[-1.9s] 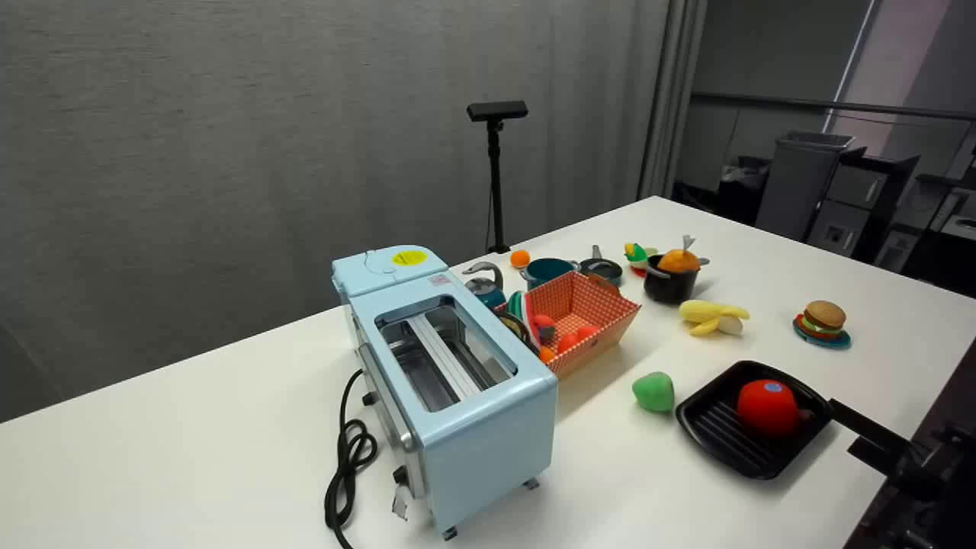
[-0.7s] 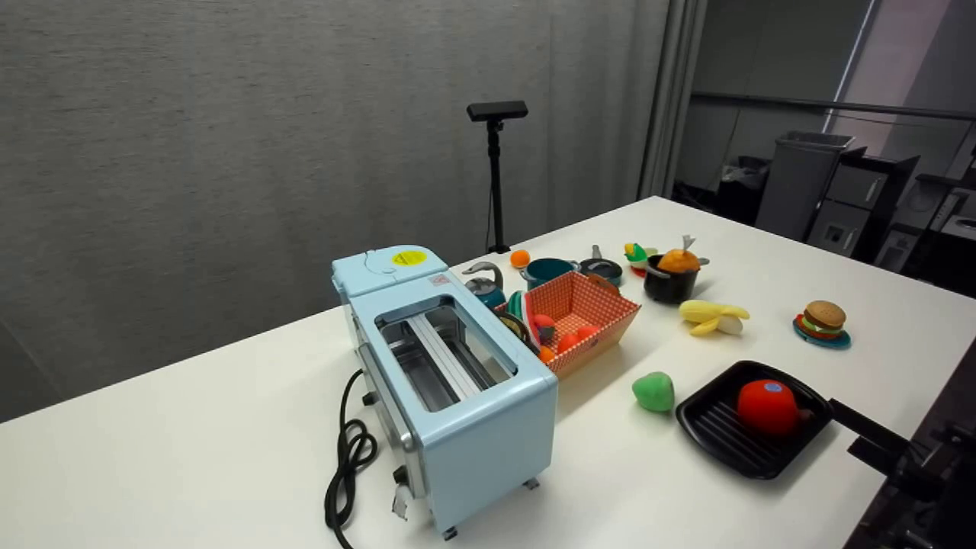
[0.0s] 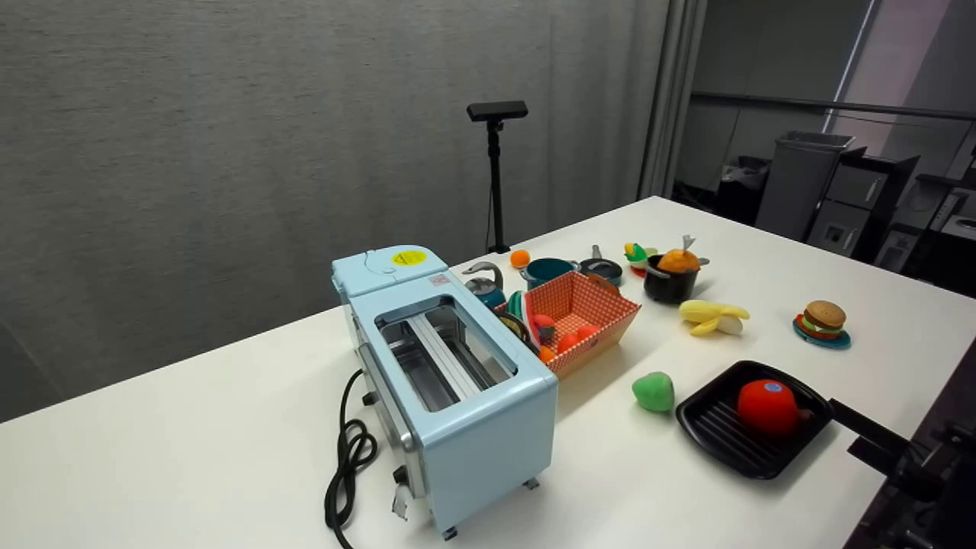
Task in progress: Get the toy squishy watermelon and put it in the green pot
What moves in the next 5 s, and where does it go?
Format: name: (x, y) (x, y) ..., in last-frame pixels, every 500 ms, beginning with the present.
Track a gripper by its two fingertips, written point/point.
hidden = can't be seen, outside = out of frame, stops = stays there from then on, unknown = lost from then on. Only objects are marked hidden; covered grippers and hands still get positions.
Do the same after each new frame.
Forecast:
gripper: outside/(974, 182) outside/(974, 182) outside/(971, 184) outside/(959, 191) (949, 170)/(933, 198) (904, 176)/(895, 208) (851, 175)/(846, 210) (806, 173)/(802, 209) (761, 181)/(757, 219) (743, 178)/(740, 216) (743, 183)/(740, 220)

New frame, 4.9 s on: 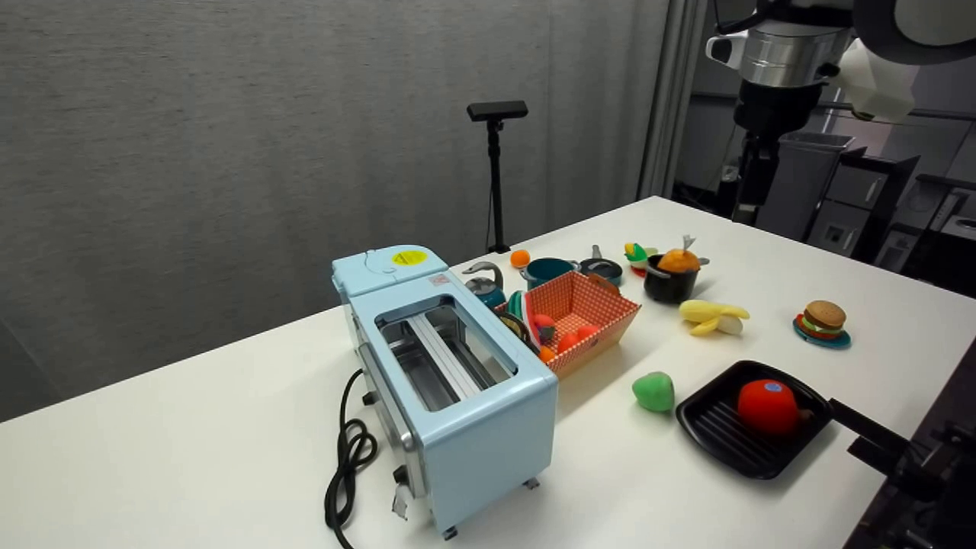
gripper: (743, 180)/(740, 218) (729, 221)/(735, 257) (701, 257)/(719, 287) (674, 260)/(694, 286) (644, 264)/(661, 287) (640, 262)/(658, 285) (632, 259)/(649, 282) (598, 246)/(612, 270) (567, 252)/(579, 277) (560, 254)/(572, 277) (558, 261)/(572, 283)

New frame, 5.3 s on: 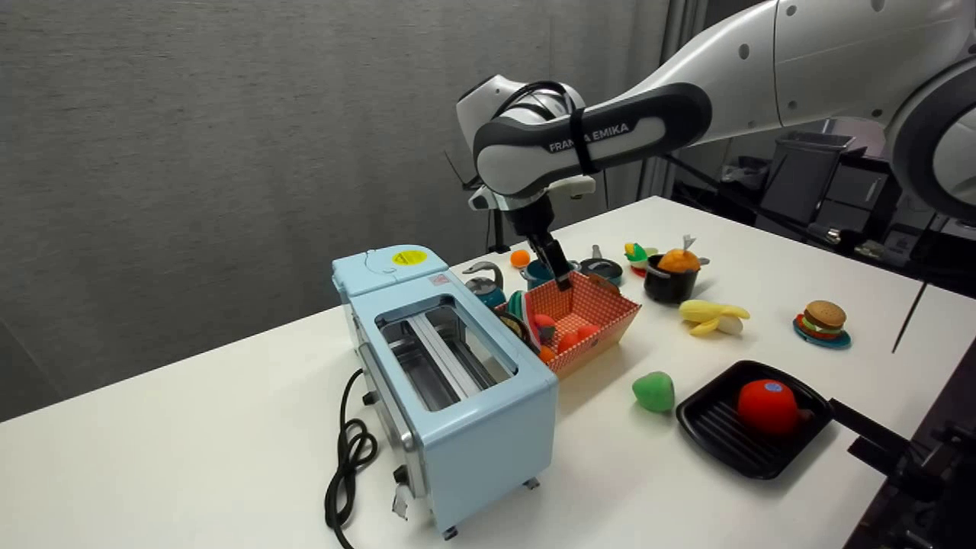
plush watermelon slice: (518, 311) (518, 311) (518, 311) (518, 311) (518, 311) (518, 311) (518, 311) (518, 311) (518, 311) (532, 321) (538, 323)
gripper: (549, 265)/(566, 286) (546, 271)/(565, 292) (544, 267)/(564, 288) (553, 285)/(573, 306) (569, 313)/(590, 332) (574, 314)/(596, 331) (574, 311)/(597, 327) (537, 282)/(560, 303) (527, 280)/(551, 302) (529, 300)/(557, 318) (535, 305)/(564, 322)

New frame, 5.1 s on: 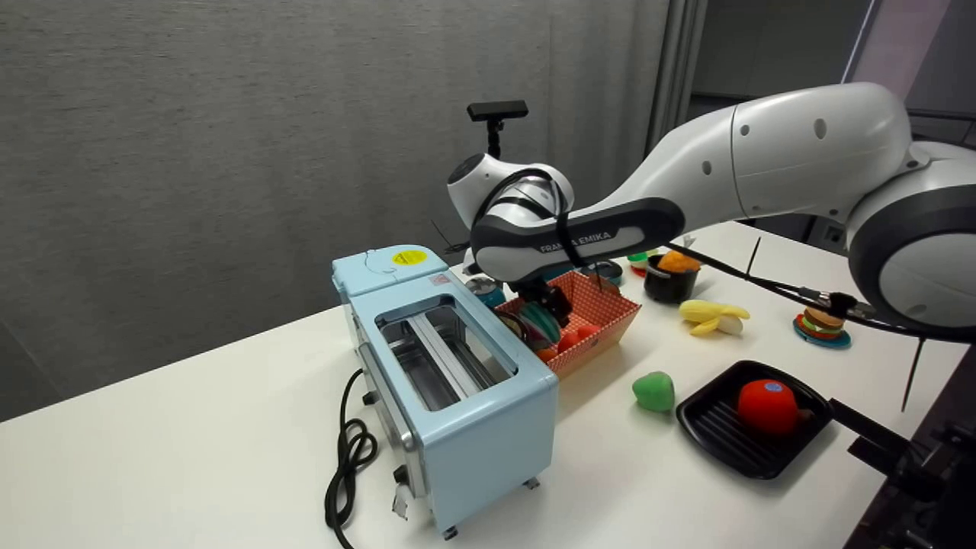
plush watermelon slice: (538, 323) (537, 325) (537, 326) (537, 328) (535, 328) (528, 321) (500, 296) (494, 283) (494, 253) (507, 230) (523, 210)
gripper: (535, 305)/(565, 322) (540, 307)/(569, 323) (543, 310)/(565, 323) (554, 316)/(559, 319) (556, 317)/(556, 317) (540, 303)/(540, 304) (522, 286)/(522, 287) (516, 275)/(516, 275) (517, 249)/(518, 250) (530, 231)/(530, 231) (548, 218)/(548, 218)

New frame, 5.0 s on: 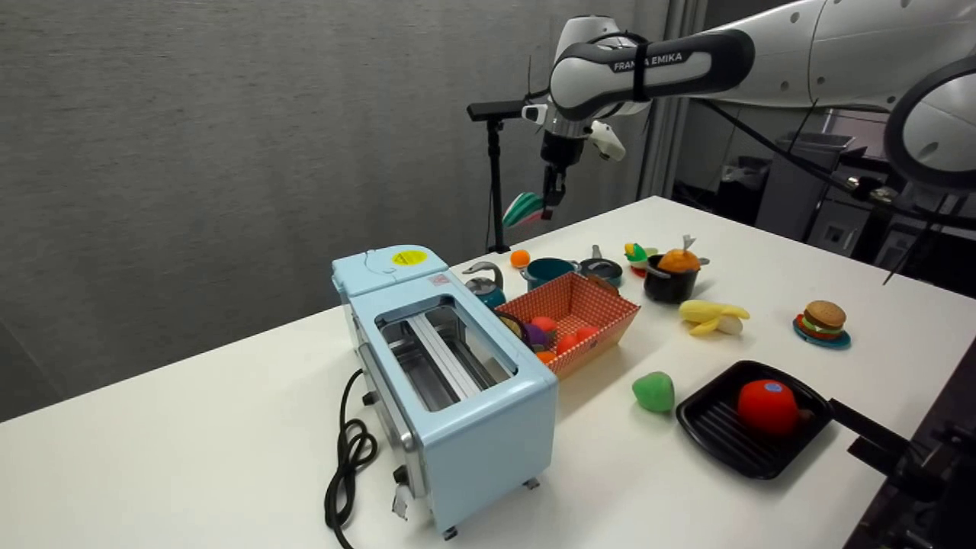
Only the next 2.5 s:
plush watermelon slice: (523, 210) (544, 193) (551, 218) (540, 270) stops
gripper: (548, 218)/(548, 218) (568, 204)/(568, 204) (588, 201)/(587, 205) (604, 201)/(602, 212) (612, 201)/(610, 214) (612, 202)/(610, 215)

